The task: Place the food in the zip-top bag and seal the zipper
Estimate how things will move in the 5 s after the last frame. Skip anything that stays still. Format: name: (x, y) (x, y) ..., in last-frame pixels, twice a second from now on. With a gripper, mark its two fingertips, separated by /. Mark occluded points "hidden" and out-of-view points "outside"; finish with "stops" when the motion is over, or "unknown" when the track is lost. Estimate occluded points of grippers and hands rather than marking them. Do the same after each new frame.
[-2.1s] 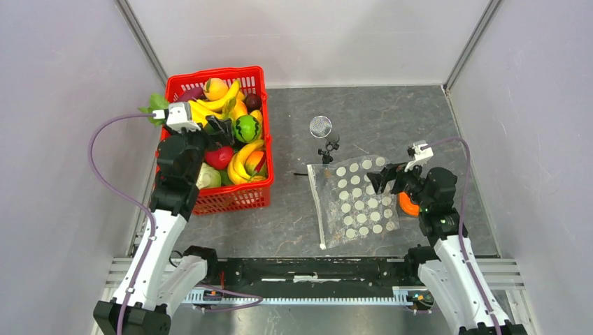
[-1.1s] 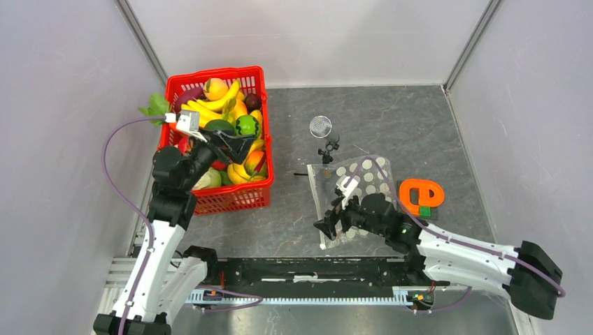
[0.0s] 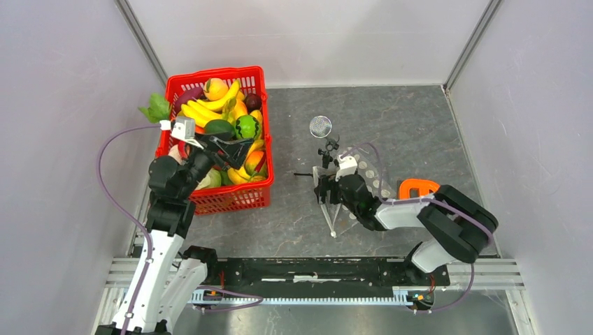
clear dotted zip-top bag: (350, 190) (349, 172) (349, 154) (350, 149) (354, 153) (354, 154) (355, 154) stops
grey microphone on black tripod: (322, 145) (321, 123) (319, 102) (318, 93) stops
robot's left gripper: (231, 132)/(251, 137) (231, 133)/(251, 139) (231, 134)/(251, 139) (231, 134)/(251, 139) (231, 134)/(251, 140) (231, 134)/(251, 140) (231, 135)/(251, 140) (257, 143)/(273, 150) (307, 171)/(324, 182) (328, 180)/(345, 190) (332, 173)/(350, 182)
robot's right gripper: (316, 188)/(337, 182) (316, 157)/(337, 158) (311, 125)/(331, 127) (322, 156)/(343, 152) (329, 172)/(347, 164) (341, 179)/(351, 172) (350, 178)/(350, 178) (349, 169)/(349, 169) (353, 164)/(353, 164) (351, 171)/(351, 171) (355, 170)/(355, 170)

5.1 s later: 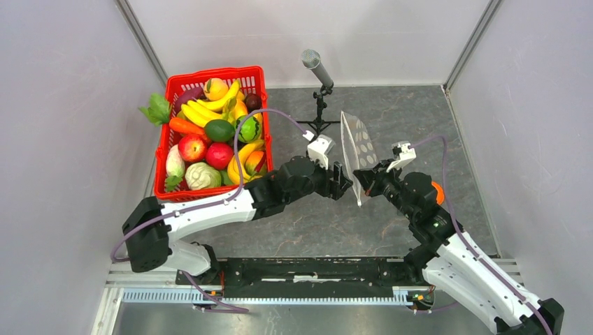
clear dotted zip-top bag: (359, 155) (358, 158) (357, 163) (353, 160) (352, 156) (349, 155) (346, 159) stops
robot's left gripper: (335, 173)/(352, 181) (341, 168)/(344, 169) (331, 172)/(331, 172) (326, 170)/(326, 170) (321, 164)/(338, 172) (301, 149)/(325, 163) (246, 129)/(274, 133) (211, 130)/(241, 125) (200, 131)/(228, 123) (209, 133)/(233, 126) (204, 127)/(228, 119)
robot's right gripper: (355, 170)/(355, 170) (352, 172)/(352, 172) (357, 177)/(357, 177) (368, 162)/(368, 162) (368, 159)/(368, 159) (358, 159)/(358, 159) (353, 162)/(353, 162) stops

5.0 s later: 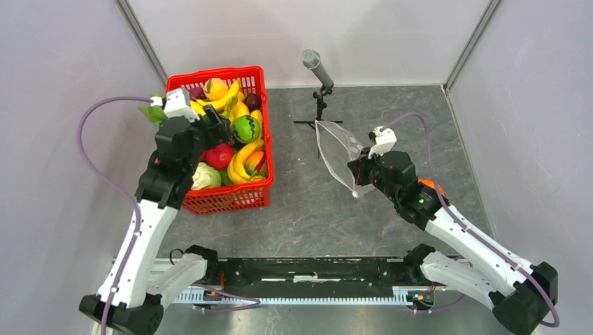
dark green avocado: (219, 128) (286, 137) (318, 154) (331, 153) (330, 152) (332, 160) (334, 167) (350, 176) (357, 178) hidden hidden
robot's left gripper: (204, 128)/(228, 120) (279, 133)/(296, 139) (314, 152)/(330, 161) (325, 147)/(341, 157) (324, 147)/(341, 158) (325, 149)/(341, 164) (322, 149)/(340, 164) (319, 142)/(338, 159) (279, 128)/(307, 138) (231, 124)/(261, 121) (234, 129)/(261, 124)

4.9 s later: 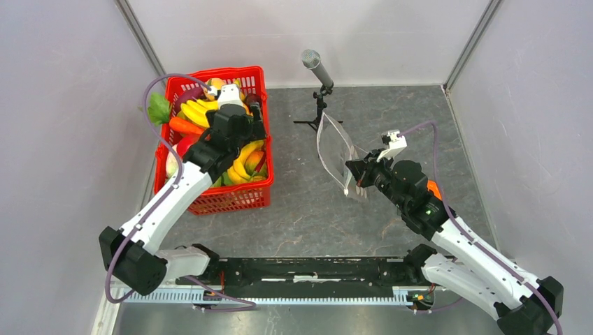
small striped green watermelon: hidden hidden hidden (280, 124) (319, 147) (327, 152) (330, 153) (338, 157) (346, 162) (350, 165) (350, 165)
robot's left gripper: (232, 128)/(260, 123) (237, 131)/(261, 127) (238, 128)/(262, 125) (268, 124)/(288, 129) (312, 145)/(325, 156) (317, 150)/(334, 158) (318, 150)/(337, 159) (312, 147)/(333, 157) (274, 127)/(300, 133) (200, 131)/(230, 122) (169, 146)/(198, 133)

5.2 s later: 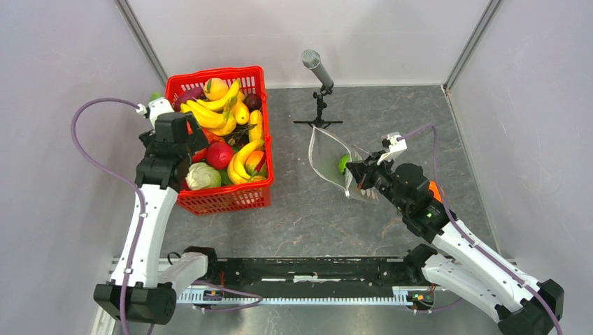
red-yellow apple: (192, 147) (192, 147) (197, 142) (229, 128) (284, 147) (325, 159) (332, 166) (338, 175) (340, 180) stops
robot's left gripper: (168, 150)/(195, 137) (177, 149)/(201, 138) (178, 148)/(200, 138) (220, 123)/(237, 120) (292, 138)/(306, 144) (316, 152)/(332, 158) (323, 156)/(341, 163) (323, 157)/(340, 169) (291, 137)/(314, 148) (240, 142)/(270, 147) (201, 146)/(228, 143)

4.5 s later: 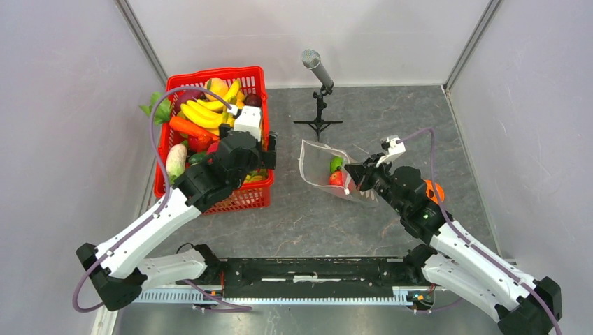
red-yellow apple: (339, 180) (339, 180) (339, 180) (339, 180) (339, 180) (339, 180) (339, 180) (339, 182) (338, 183) (339, 186) (342, 192)
crimson round fruit: (219, 155) (219, 155) (219, 155) (219, 155) (222, 155) (251, 148) (278, 146) (300, 155) (322, 164) (326, 177) (328, 188)
robot's left gripper: (243, 142)/(273, 147) (201, 145)/(229, 142) (204, 152)/(232, 152) (204, 152)/(232, 152) (204, 148)/(229, 148) (235, 136)/(257, 138) (287, 144)/(302, 149) (313, 158)/(330, 164) (315, 158)/(333, 166) (314, 152)/(336, 163) (289, 135)/(314, 148)

